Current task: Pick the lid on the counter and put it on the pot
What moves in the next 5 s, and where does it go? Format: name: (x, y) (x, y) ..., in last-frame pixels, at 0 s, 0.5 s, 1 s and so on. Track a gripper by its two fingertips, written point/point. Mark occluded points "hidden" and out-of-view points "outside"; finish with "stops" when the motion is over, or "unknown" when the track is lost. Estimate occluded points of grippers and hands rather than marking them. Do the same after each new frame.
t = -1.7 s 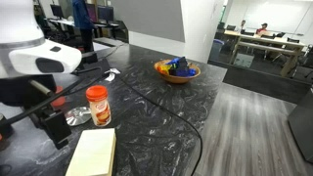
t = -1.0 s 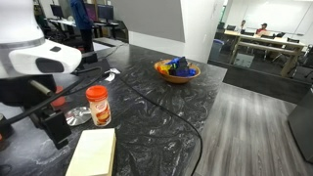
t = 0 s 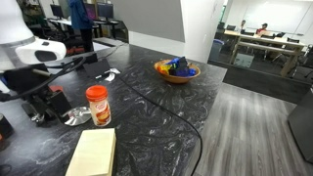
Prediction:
gripper: (66, 120)/(44, 112) (60, 117)/(38, 111) (59, 109)/(38, 105) (69, 106)/(50, 104) (71, 110)/(51, 109) (75, 111)/(55, 110) (84, 110)/(63, 110) (88, 111)/(67, 112) (87, 112)/(66, 112) (86, 115)/(65, 115) (83, 116)/(69, 116)

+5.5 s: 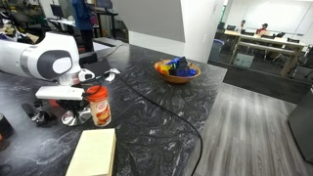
silver metal lid: (76, 116) (73, 108) (67, 102) (49, 107) (22, 118) (15, 120) (7, 123) (0, 127) hidden hidden hidden
gripper: (78, 117)/(76, 117) (76, 111)/(76, 111) (69, 101)/(69, 101) (48, 106)/(48, 106) (23, 117)/(22, 117) (13, 119)/(12, 119) (9, 121)/(8, 121) outside outside outside outside

